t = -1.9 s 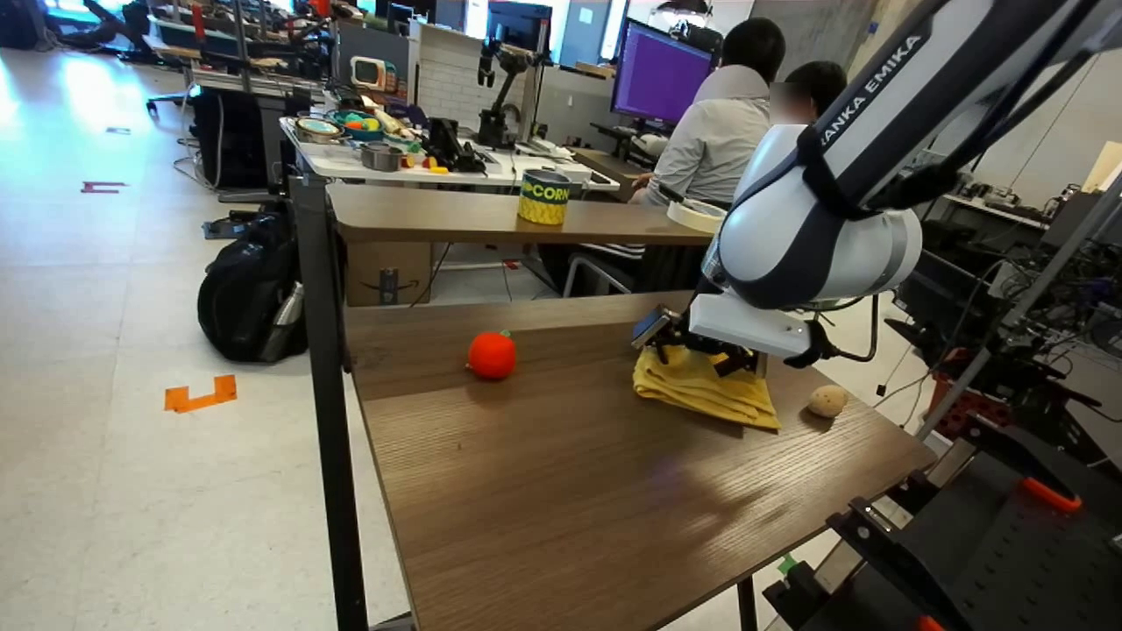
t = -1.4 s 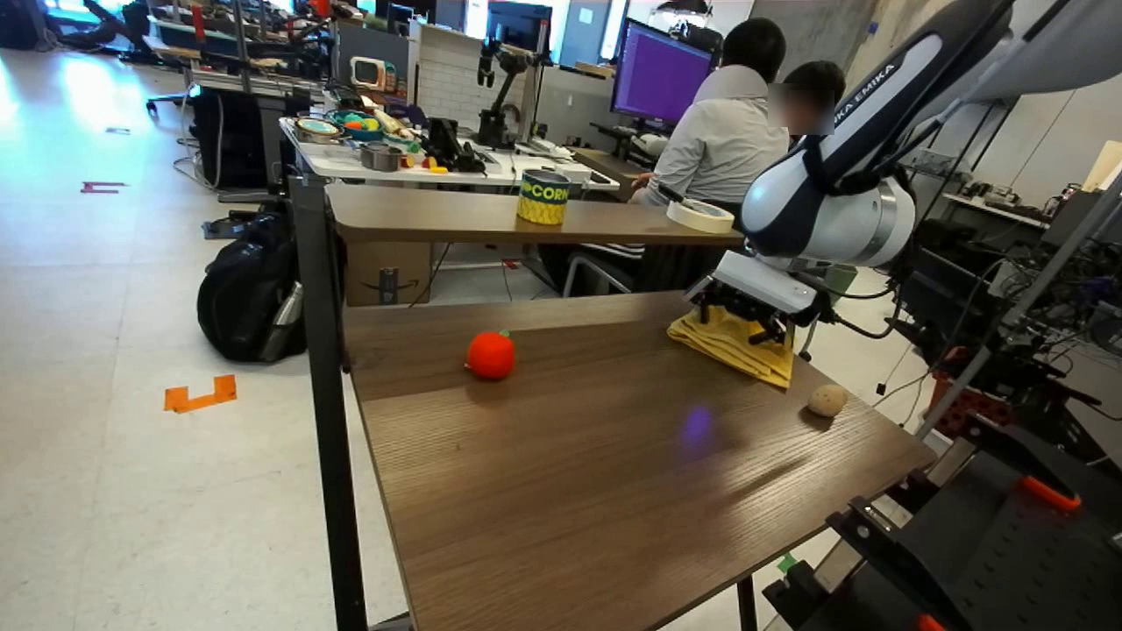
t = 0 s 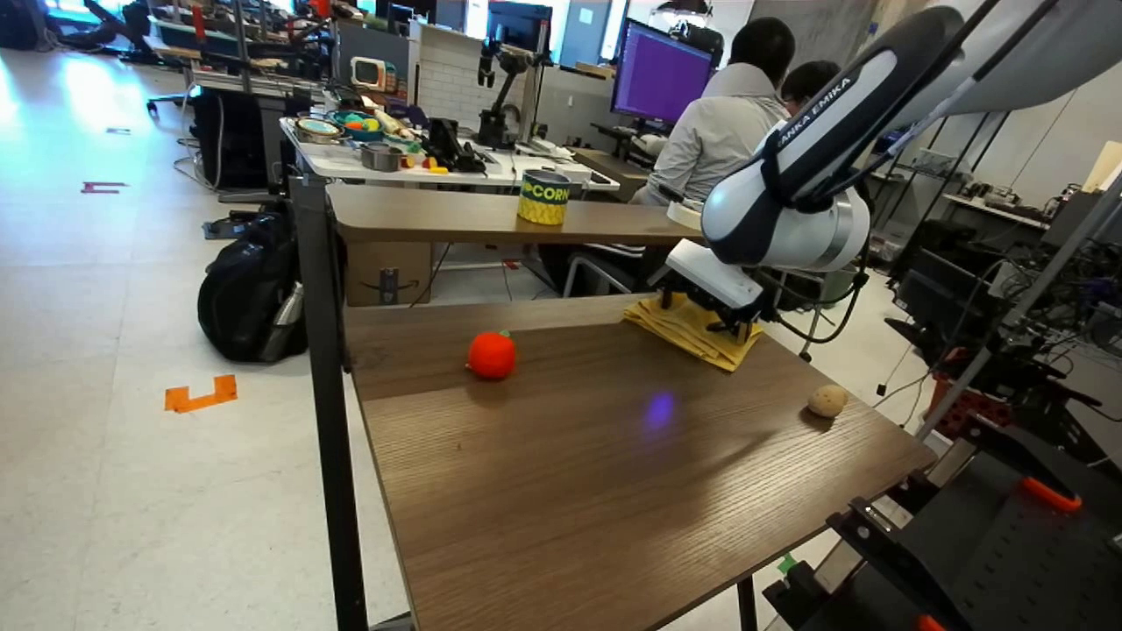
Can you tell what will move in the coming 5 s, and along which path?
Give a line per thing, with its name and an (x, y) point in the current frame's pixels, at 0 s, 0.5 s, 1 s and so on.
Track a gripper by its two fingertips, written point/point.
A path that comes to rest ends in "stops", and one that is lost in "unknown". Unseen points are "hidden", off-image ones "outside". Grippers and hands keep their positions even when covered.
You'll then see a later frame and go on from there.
folded yellow cloth: (694, 328) (686, 357) (694, 441) (733, 443) (768, 418) (718, 438) (712, 428) (706, 418) (702, 409) (705, 400) (705, 400)
gripper: (706, 344)/(662, 315) (696, 362)/(644, 343) (695, 437)/(631, 434) (748, 464)/(683, 475) (780, 420)/(718, 422) (718, 446)/(655, 459) (612, 529)/(530, 575) (643, 460)/(572, 476) (710, 420)/(647, 424) (748, 370)/(686, 368) (870, 350)/(802, 344)

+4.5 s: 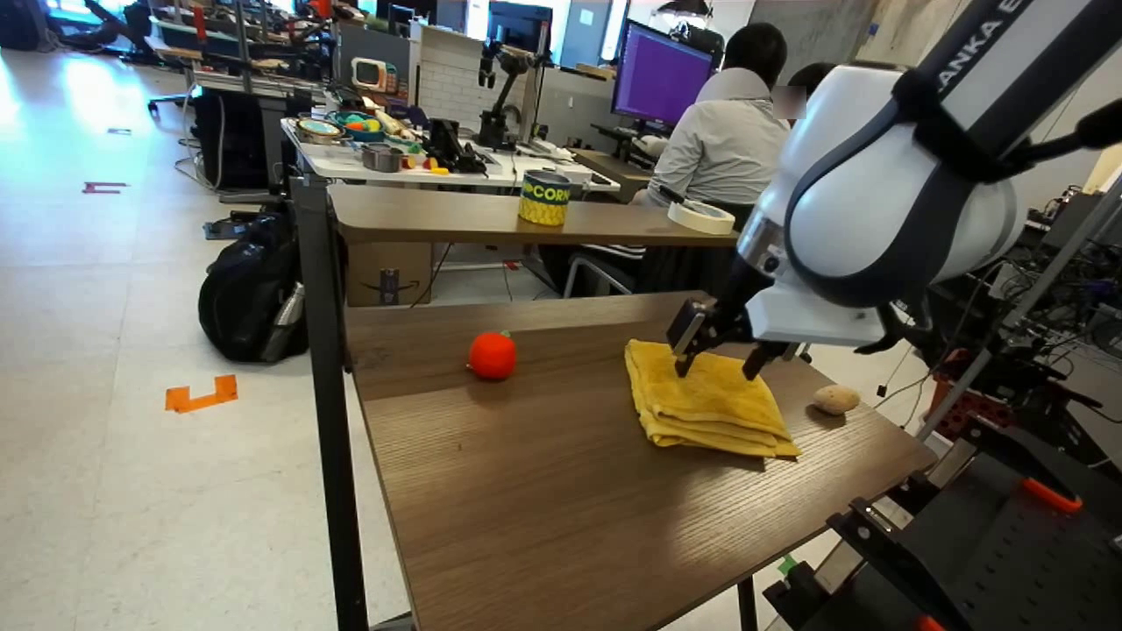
gripper: (742, 375)/(680, 373) (864, 347)/(796, 340) (828, 386)/(764, 369) (818, 393)/(758, 369) (838, 382)/(777, 359) (888, 384)/(821, 363) (889, 390)/(819, 371) (863, 401)/(797, 381) (869, 399)/(802, 380) (875, 393)/(812, 373) (854, 394)/(826, 386)

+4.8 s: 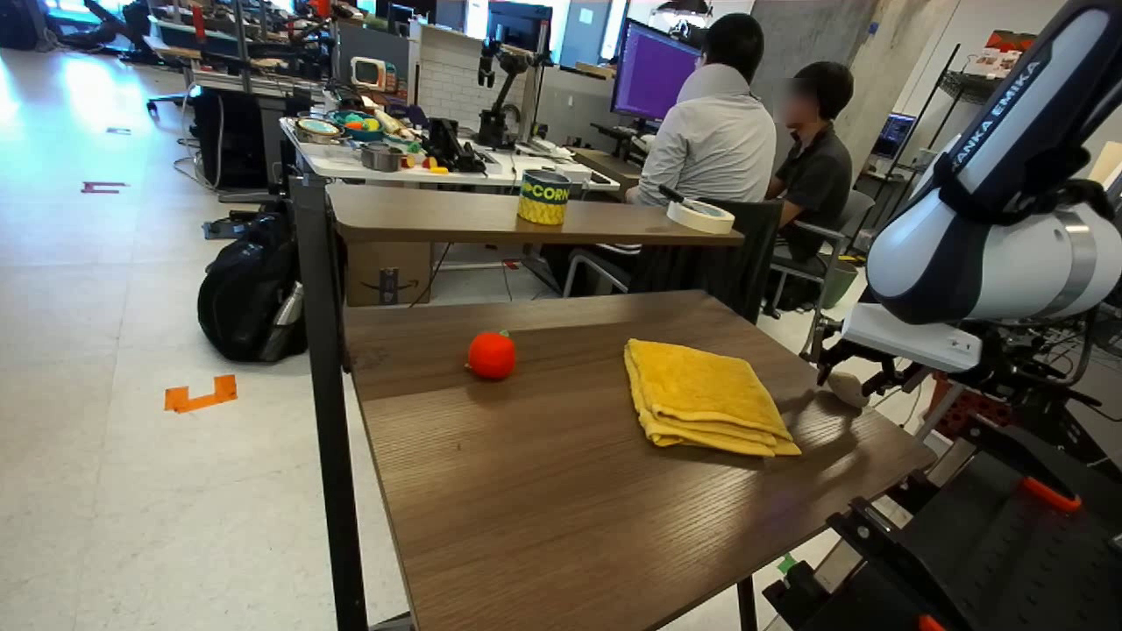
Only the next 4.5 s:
folded yellow cloth: (705, 400) (705, 400) (705, 400) (700, 395) (705, 400) (711, 405) (715, 408) (739, 417) stops
beige potato: (847, 389) (818, 372) (703, 275) (606, 267) (589, 293) (577, 322) (593, 329) (638, 327) stops
gripper: (863, 395)/(821, 381) (818, 383)/(809, 380) (686, 288)/(681, 285) (593, 273)/(588, 269) (577, 261)/(573, 257) (564, 333)/(559, 330) (586, 337)/(579, 333) (663, 349)/(626, 334) (733, 333)/(675, 312) unknown

